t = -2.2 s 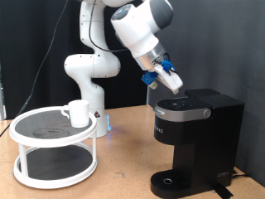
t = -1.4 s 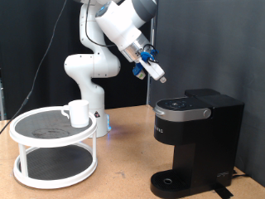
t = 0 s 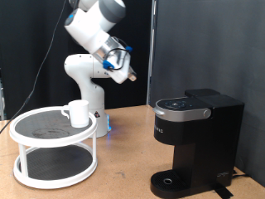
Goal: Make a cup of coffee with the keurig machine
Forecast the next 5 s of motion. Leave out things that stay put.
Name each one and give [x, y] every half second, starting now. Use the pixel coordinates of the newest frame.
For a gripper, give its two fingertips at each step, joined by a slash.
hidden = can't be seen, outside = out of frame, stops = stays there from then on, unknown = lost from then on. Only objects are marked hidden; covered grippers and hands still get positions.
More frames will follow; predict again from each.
gripper: [135, 78]/[135, 78] [116, 73]/[116, 73] [110, 76]/[110, 76] [99, 69]/[99, 69] [94, 72]/[94, 72] [79, 71]/[79, 71] [73, 71]/[73, 71] [69, 77]/[69, 77] [68, 88]/[65, 91] [65, 95]/[58, 100] [65, 101]/[58, 106]

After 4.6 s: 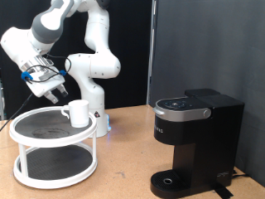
white mug: [78, 114] [78, 114] [78, 114] [78, 114] [78, 114] [79, 112] [81, 103] [87, 101] [102, 107] [118, 113] [124, 116]
gripper: [65, 96]/[58, 102] [66, 102]/[59, 107] [67, 105]/[61, 111] [67, 109]/[62, 114] [65, 112]/[65, 113] [65, 112]/[65, 112] [69, 103]/[69, 103] [71, 100]/[71, 100] [88, 106]/[88, 106] [106, 111]/[106, 111] [111, 112]/[111, 112]

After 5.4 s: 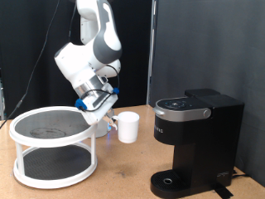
white mug: [127, 126] [132, 143] [146, 149] [159, 154] [164, 161] [166, 165] [167, 167] [166, 170] stops
gripper: [114, 121]/[114, 121] [119, 137]/[119, 137] [132, 144]/[132, 144] [146, 147]/[146, 147] [151, 154]/[151, 154] [152, 160]/[152, 160] [154, 159]/[154, 160] [154, 153]/[152, 162] [145, 141]/[144, 152] [142, 133]/[142, 144] [144, 118]/[147, 127]

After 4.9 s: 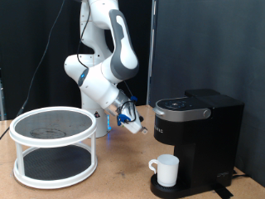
gripper: [142, 122]/[145, 131] [147, 102]/[151, 111] [146, 99]/[151, 108] [144, 82]/[151, 89] [143, 73]/[149, 79] [155, 44]/[162, 48] [162, 31]/[170, 34] [156, 50]/[167, 51] [151, 69]/[161, 71] [143, 72]/[154, 76] [151, 62]/[162, 63]

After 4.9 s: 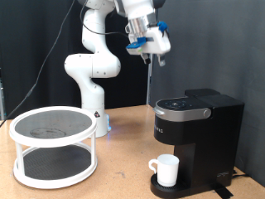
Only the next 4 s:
gripper: [150, 64]/[160, 65] [158, 60]/[169, 62] [165, 64]/[177, 68] [167, 73]/[181, 83] [170, 85]/[176, 89] [172, 90]/[172, 91] [172, 94]/[172, 94] [173, 101]/[173, 101] [177, 101]/[177, 101]

